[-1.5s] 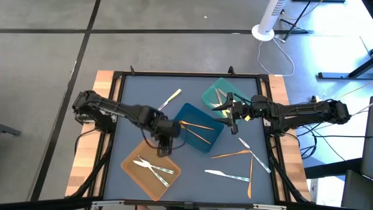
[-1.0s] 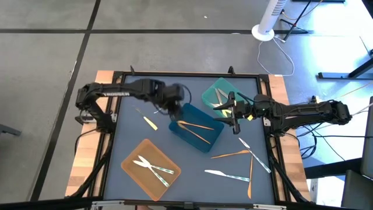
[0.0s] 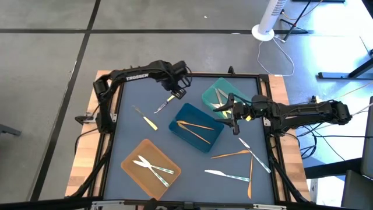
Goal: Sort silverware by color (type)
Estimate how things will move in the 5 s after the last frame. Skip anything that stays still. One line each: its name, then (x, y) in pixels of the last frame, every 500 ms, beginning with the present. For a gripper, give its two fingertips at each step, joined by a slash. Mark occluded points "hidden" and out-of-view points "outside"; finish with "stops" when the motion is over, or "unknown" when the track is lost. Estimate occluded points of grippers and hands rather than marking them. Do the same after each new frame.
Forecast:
yellow-handled knife: (168, 100) (168, 100) (168, 100) (168, 100) (168, 100) (168, 100) (167, 99) (171, 92) (186, 89) (206, 89) (218, 91)
robot's left gripper: (173, 90)/(176, 93) (173, 95)/(176, 98) (174, 93)/(177, 96) (174, 94)/(177, 97) (174, 94)/(177, 97) (173, 95)/(175, 96) (173, 94)/(174, 96) (177, 87)/(178, 88) (193, 74)/(194, 76) (221, 78)/(221, 80) (227, 87)/(228, 89)
robot's right gripper: (214, 120)/(213, 111) (214, 120)/(213, 112) (214, 120)/(213, 112) (214, 120)/(213, 112) (214, 120)/(213, 112) (214, 120)/(213, 112) (214, 120)/(213, 112) (218, 122)/(217, 113) (225, 124)/(224, 117) (228, 130)/(227, 123) (232, 133)/(230, 127)

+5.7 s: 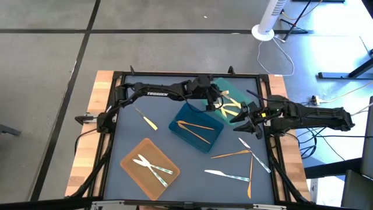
yellow-handled knife: (214, 96) (213, 97) (217, 100) (221, 102) (226, 105) stops
robot's right gripper: (233, 129)/(230, 123) (233, 129)/(230, 123) (233, 129)/(230, 123) (233, 129)/(230, 123) (233, 130)/(230, 123) (232, 127)/(230, 121) (233, 126)/(231, 120) (236, 125)/(238, 121) (243, 130)/(247, 127) (248, 146)/(252, 141) (254, 159)/(258, 152)

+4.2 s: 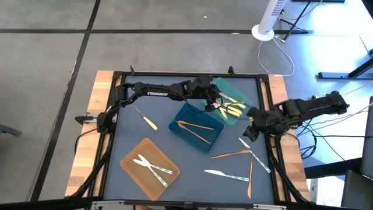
knife with green-white patterned handle: (255, 155) (255, 155) (255, 155) (255, 155) (255, 155) (255, 155) (254, 155) (253, 156) (252, 156) (249, 153) (245, 150)
robot's left gripper: (222, 92)/(222, 96) (222, 92)/(222, 96) (222, 92)/(222, 96) (222, 92)/(222, 96) (222, 92)/(222, 96) (222, 92)/(222, 96) (222, 92)/(222, 96) (222, 93)/(222, 96) (222, 92)/(222, 96) (220, 90)/(220, 94) (212, 91)/(212, 95)
robot's right gripper: (243, 135)/(248, 131) (250, 153)/(254, 147) (256, 161)/(261, 155) (257, 166)/(262, 160) (258, 163)/(263, 157) (258, 165)/(262, 158) (258, 165)/(261, 161) (259, 163)/(259, 163) (259, 163)/(259, 163) (260, 160)/(260, 160) (252, 157)/(252, 156)

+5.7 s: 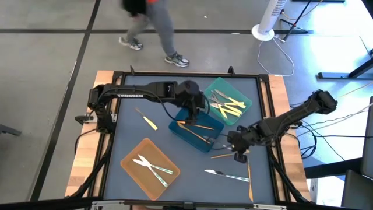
knife with green-white patterned handle: (224, 146) (211, 144) (207, 142) (204, 133) (199, 116) (197, 110) (196, 110) (195, 110) (195, 110) stops
robot's left gripper: (205, 109)/(205, 113) (201, 121)/(201, 125) (198, 123)/(198, 127) (198, 121)/(198, 125) (184, 117)/(186, 121) (195, 113)/(197, 116) (195, 110)/(197, 113) (193, 109)/(196, 112) (197, 111)/(200, 113) stops
robot's right gripper: (232, 150)/(232, 150) (219, 148)/(219, 148) (215, 147)/(215, 147) (207, 138)/(207, 137) (200, 121)/(200, 121) (197, 115)/(197, 114) (197, 115)/(197, 115) (196, 117)/(196, 116) stops

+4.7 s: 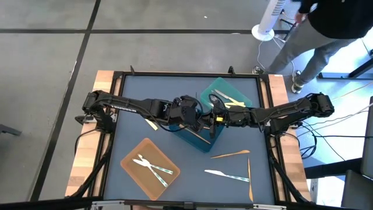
knife with green-white patterned handle: (195, 111) (193, 113) (182, 123) (163, 147) (152, 165) (149, 172) stops
robot's left gripper: (199, 112)/(199, 112) (198, 112)/(199, 113) (187, 120)/(188, 120) (167, 148)/(168, 148) (153, 167)/(154, 167) (152, 170)/(153, 171) (153, 172)/(154, 172) (152, 170)/(155, 171) (150, 170)/(156, 171) (148, 168)/(155, 169) (147, 157)/(153, 158)

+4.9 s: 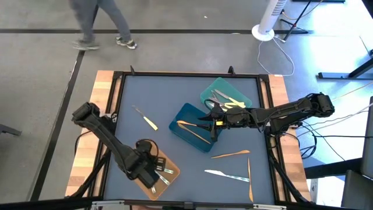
robot's left gripper: (148, 159)/(154, 160) (143, 147)/(150, 148) (146, 129)/(151, 132) (148, 109)/(149, 115) (139, 111)/(139, 116) (145, 113)/(144, 118) (146, 115)/(145, 120) (150, 114)/(149, 119) stops

